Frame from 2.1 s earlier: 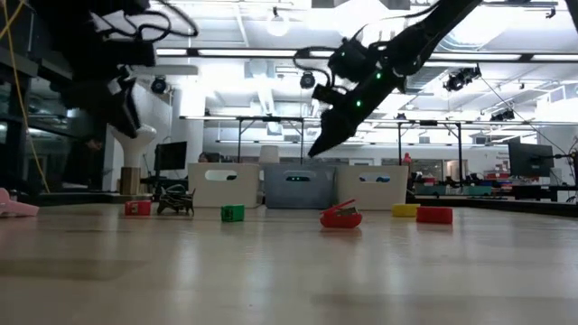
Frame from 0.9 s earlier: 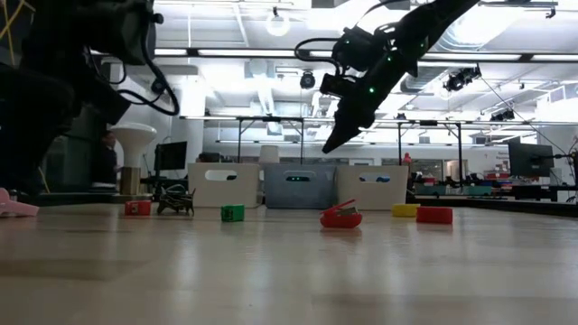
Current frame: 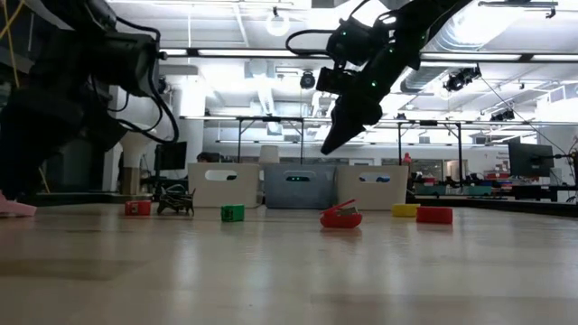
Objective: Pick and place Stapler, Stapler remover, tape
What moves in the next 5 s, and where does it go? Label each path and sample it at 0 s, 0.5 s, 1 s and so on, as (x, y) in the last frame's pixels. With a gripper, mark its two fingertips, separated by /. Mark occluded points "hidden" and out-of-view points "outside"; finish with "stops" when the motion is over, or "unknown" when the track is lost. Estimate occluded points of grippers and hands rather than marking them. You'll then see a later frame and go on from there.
pink staple remover: (10, 205) (10, 205) (10, 205) (22, 204) (107, 186) (201, 149) (221, 136) (241, 123) (249, 118) stops
robot's left gripper: (3, 198)/(2, 195) outside outside outside (114, 190)/(109, 192) (212, 148)/(208, 153) (246, 123)/(244, 129) (252, 119)/(250, 125) (252, 119)/(250, 125) (255, 117)/(253, 122) (258, 114)/(257, 119)
robot's right gripper: (323, 152)/(322, 152) (327, 155)/(325, 154) (330, 156)/(328, 156) (330, 157)/(328, 156) (328, 155)/(326, 155) (296, 126)/(293, 126) (279, 110)/(276, 106) (267, 106)/(265, 98) (257, 109)/(257, 101) stops

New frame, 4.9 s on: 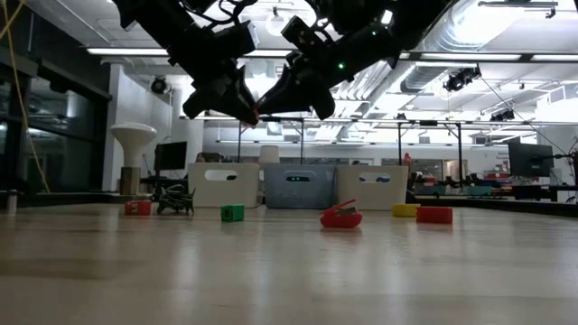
pink staple remover: (250, 119) (250, 119) (250, 119) (250, 119) (250, 119) (252, 121) (261, 128) (276, 141) (289, 152) (295, 164) hidden
robot's left gripper: (258, 114)/(257, 120) (258, 114)/(257, 119) (258, 114)/(257, 119) (258, 114)/(257, 119) (258, 114)/(257, 119) (258, 112)/(256, 121) (258, 111)/(255, 120) (244, 110)/(241, 121) (208, 111)/(205, 120) (178, 146)/(174, 156) (170, 145)/(168, 154)
robot's right gripper: (259, 110)/(258, 104) (258, 108)/(258, 104) (257, 107)/(257, 101) (256, 105)/(256, 99) (257, 106)/(257, 102) (259, 107)/(259, 104) (269, 121)/(269, 117) (284, 133)/(284, 129) (297, 141)/(299, 139) (297, 157)/(298, 156) (299, 160)/(303, 157)

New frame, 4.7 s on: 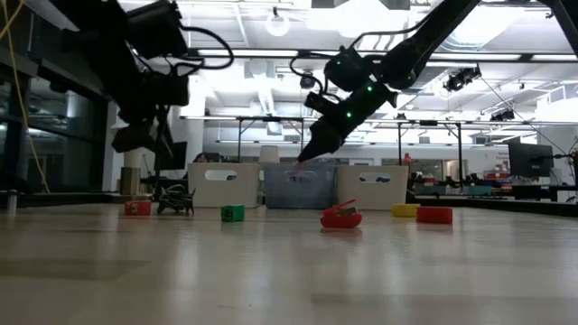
robot's right gripper: (299, 158)/(301, 156) (301, 157)/(305, 154) (351, 142)/(353, 142) (394, 162)/(389, 162) (406, 191)/(399, 190) (408, 191)/(400, 191) (420, 211)/(408, 210) (423, 216)/(410, 213) (428, 223)/(416, 219) (428, 223)/(420, 221) (427, 222)/(424, 221)

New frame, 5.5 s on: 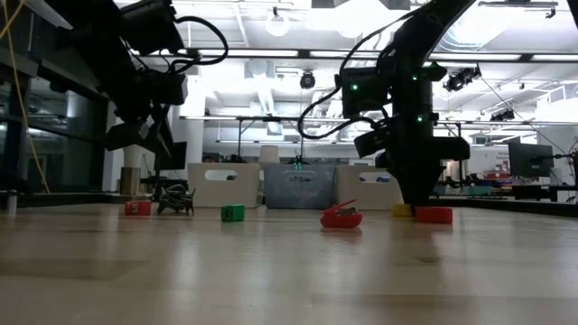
yellow tape roll: (405, 210) (337, 177) (285, 133) (264, 101) (259, 89) (255, 78) (256, 79) (254, 74) (253, 69) stops
robot's left gripper: (172, 147)/(168, 156) (175, 148)/(171, 157) (212, 130)/(209, 137) (241, 98)/(239, 104) (248, 84)/(247, 90) (253, 74)/(251, 79) (253, 74)/(251, 79) (255, 67)/(254, 71) (256, 64)/(255, 68) stops
robot's right gripper: (415, 216)/(412, 216) (349, 192)/(348, 191) (282, 138)/(282, 137) (262, 105)/(262, 105) (256, 90)/(256, 89) (253, 85)/(253, 83) (258, 91)/(259, 89) (253, 82)/(253, 80) stops

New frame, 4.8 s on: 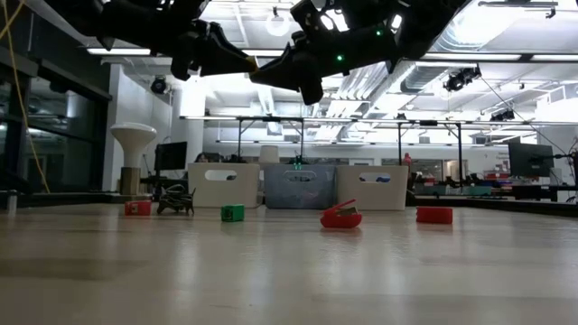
yellow tape roll: (252, 66) (252, 66) (250, 73) (234, 106) (222, 136) (224, 153) (225, 171) (221, 177) stops
robot's left gripper: (256, 64)/(255, 67) (256, 65)/(255, 66) (255, 66)/(255, 68) (237, 96)/(237, 99) (224, 138)/(224, 141) (221, 150)/(223, 150) (229, 168)/(230, 169) (225, 176)/(225, 177) (212, 183)/(210, 184) (215, 182)/(213, 182) (217, 181)/(213, 182)
robot's right gripper: (252, 77)/(253, 76) (252, 78)/(253, 76) (255, 84)/(258, 80) (278, 116)/(282, 111) (284, 126)/(288, 123) (284, 126)/(288, 123) (286, 130)/(290, 127) stops

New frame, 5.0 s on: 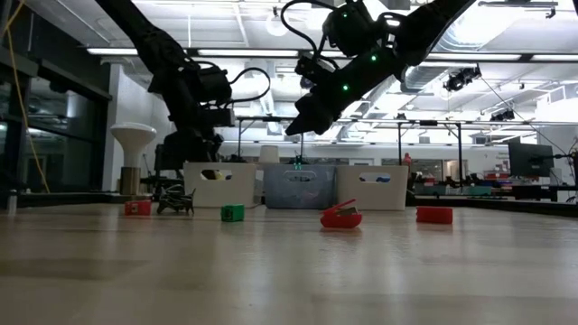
dark animal figurine: (175, 202) (175, 202) (175, 202) (175, 202) (175, 202) (175, 202) (175, 202) (175, 202) (184, 203) (199, 204) (204, 205)
robot's left gripper: (217, 181)/(213, 182) (221, 179)/(217, 181) (221, 175)/(215, 177) (200, 149)/(194, 147) (171, 141)/(167, 140) (134, 143)/(130, 146) (157, 155)/(166, 157) (175, 163)/(187, 164) (166, 198)/(187, 199) (179, 201)/(204, 196) (200, 199)/(228, 186)
robot's right gripper: (287, 132)/(291, 129) (287, 132)/(291, 129) (287, 132)/(291, 129) (290, 135)/(293, 131) (306, 149)/(310, 145) (322, 125)/(324, 123) (345, 139)/(344, 139) (351, 143)/(350, 142) (352, 143)/(350, 142) (357, 148)/(355, 147) (358, 149)/(356, 148)

